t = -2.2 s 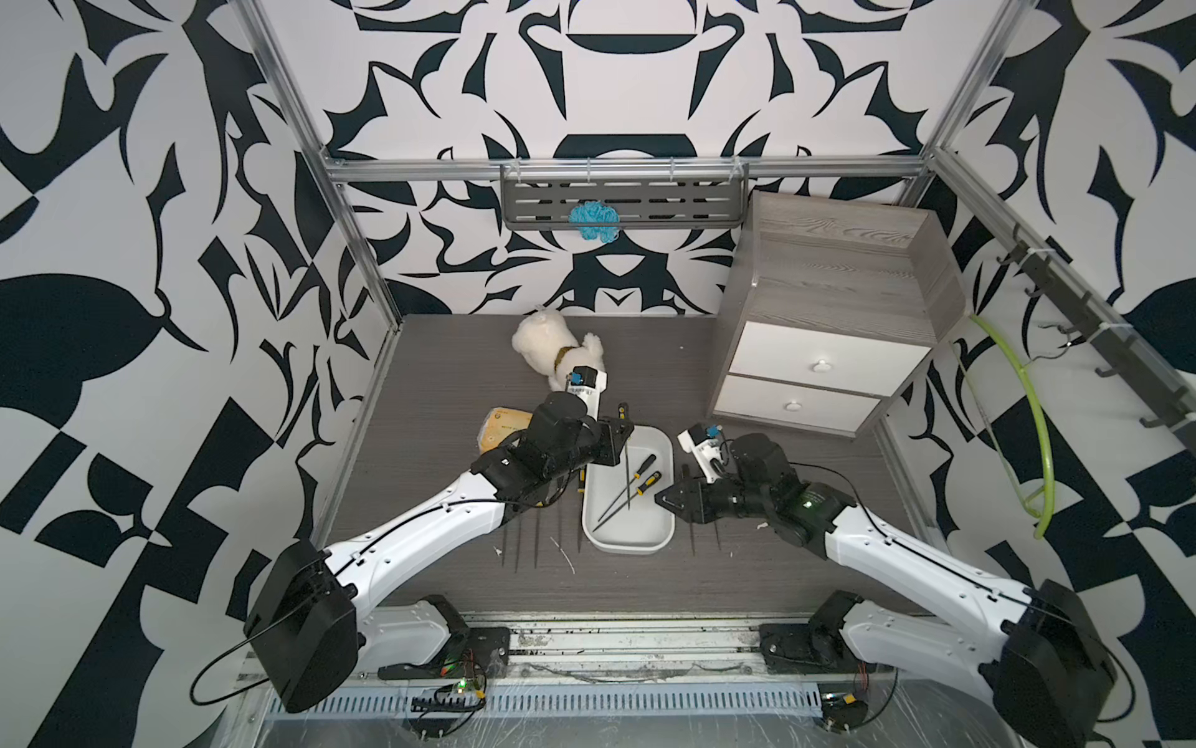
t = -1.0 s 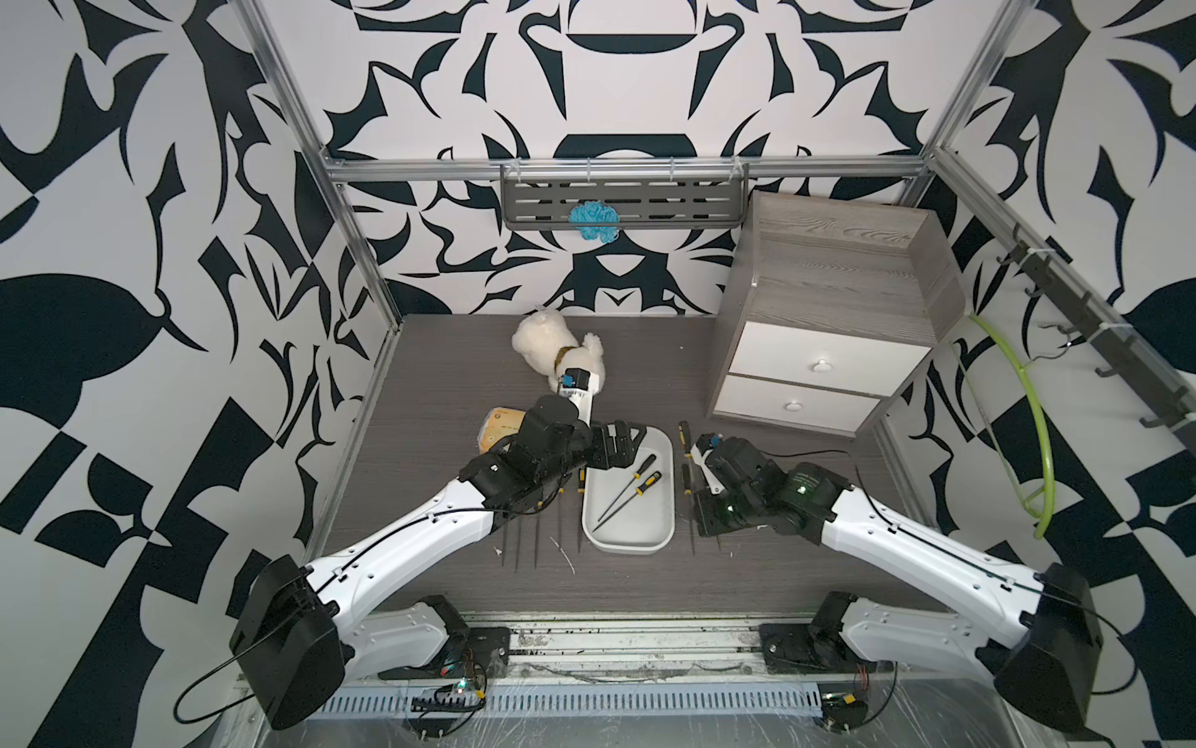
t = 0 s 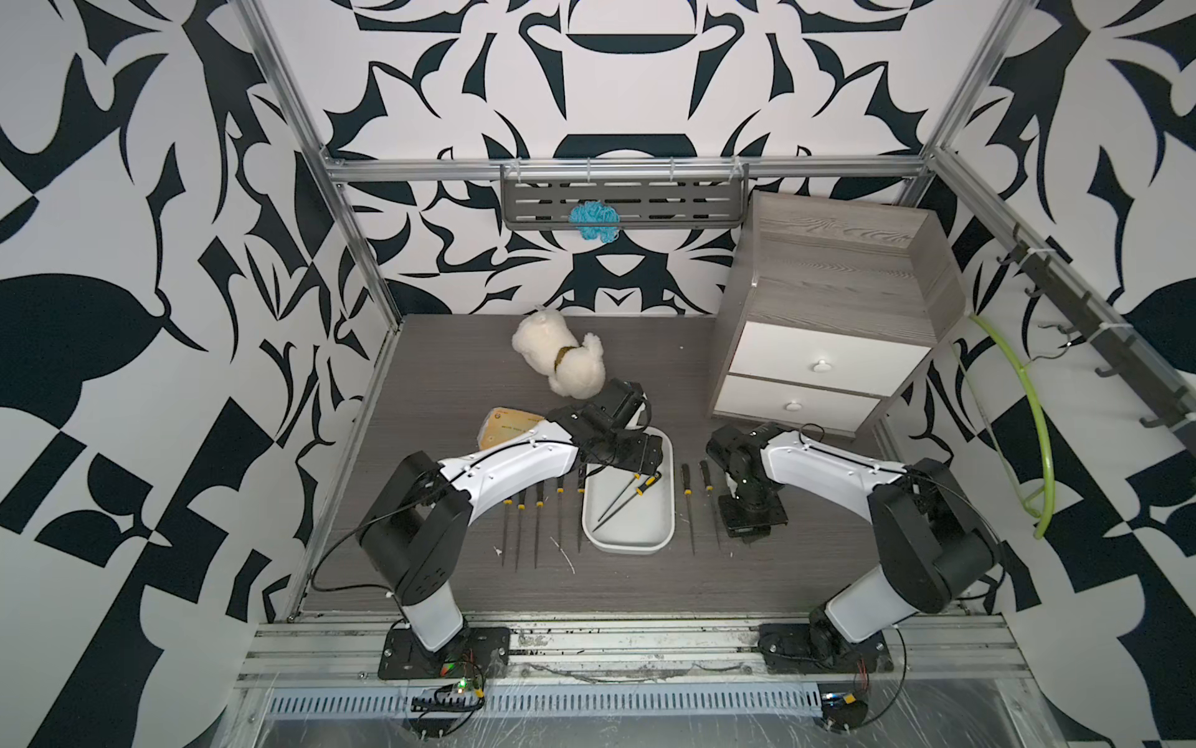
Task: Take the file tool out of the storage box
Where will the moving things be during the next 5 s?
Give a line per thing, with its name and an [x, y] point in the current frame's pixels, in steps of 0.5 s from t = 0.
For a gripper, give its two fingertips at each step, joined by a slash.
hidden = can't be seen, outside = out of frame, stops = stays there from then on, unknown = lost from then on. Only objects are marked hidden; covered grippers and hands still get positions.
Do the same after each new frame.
file with black and yellow handle: [626, 488] [626, 488] [626, 488] [625, 489] [622, 478] [619, 460] [634, 460] [720, 482] [757, 512] stops
file with black and yellow handle: [628, 501] [628, 501] [628, 501] [644, 504] stops
left gripper: [658, 456]/[645, 475] [656, 467]/[641, 480] [651, 467]/[638, 476] [642, 469]/[632, 475] [634, 455]/[626, 462] [627, 433]/[621, 442] [626, 429]/[619, 442] [648, 435]/[635, 465] [669, 460]/[656, 479] [671, 480]/[654, 486] [658, 484]/[645, 486]
right gripper: [736, 535]/[746, 535] [735, 535]/[749, 535] [733, 521]/[756, 524] [731, 507]/[748, 518] [687, 499]/[699, 511] [621, 493]/[632, 504] [625, 493]/[634, 500] [720, 517]/[729, 520] [758, 537]/[768, 537] stops

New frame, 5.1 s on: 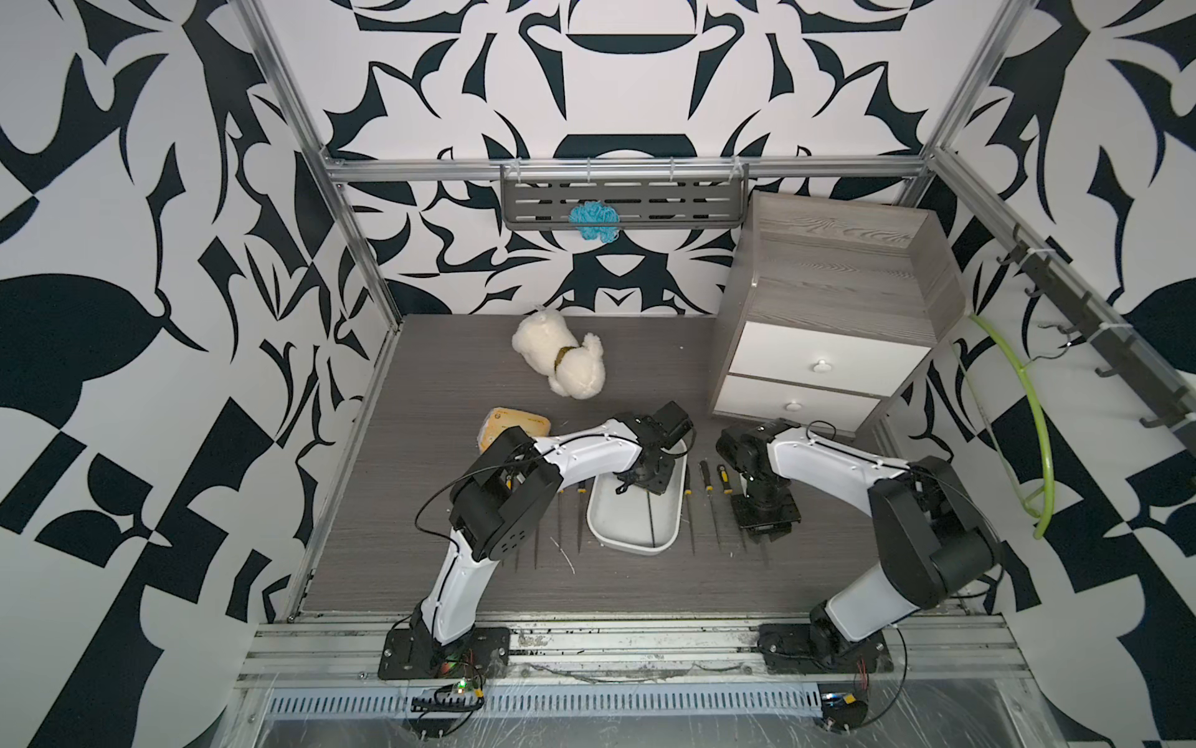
file with black and yellow handle: [648, 505] [638, 492] [635, 460] [633, 458] [639, 456] [684, 469] [774, 499] [782, 519] stops
left gripper: [656, 484]/[643, 486] [648, 470]/[638, 473] [642, 439]/[634, 444] [640, 432]/[633, 441] [642, 430]/[633, 447] [644, 424]/[633, 454] [637, 419]/[626, 453] [633, 420]/[623, 455] [614, 427]/[603, 461] [543, 448]/[517, 471] [486, 456]/[430, 469]
right gripper: [753, 539]/[774, 539] [734, 512]/[757, 518] [672, 490]/[684, 506] [628, 485]/[637, 496] [632, 486]/[641, 494] [681, 498]/[691, 503] [777, 527]/[787, 527] [780, 543]/[792, 542] [768, 526]/[788, 530] [734, 456]/[767, 477] [741, 457]/[808, 453]

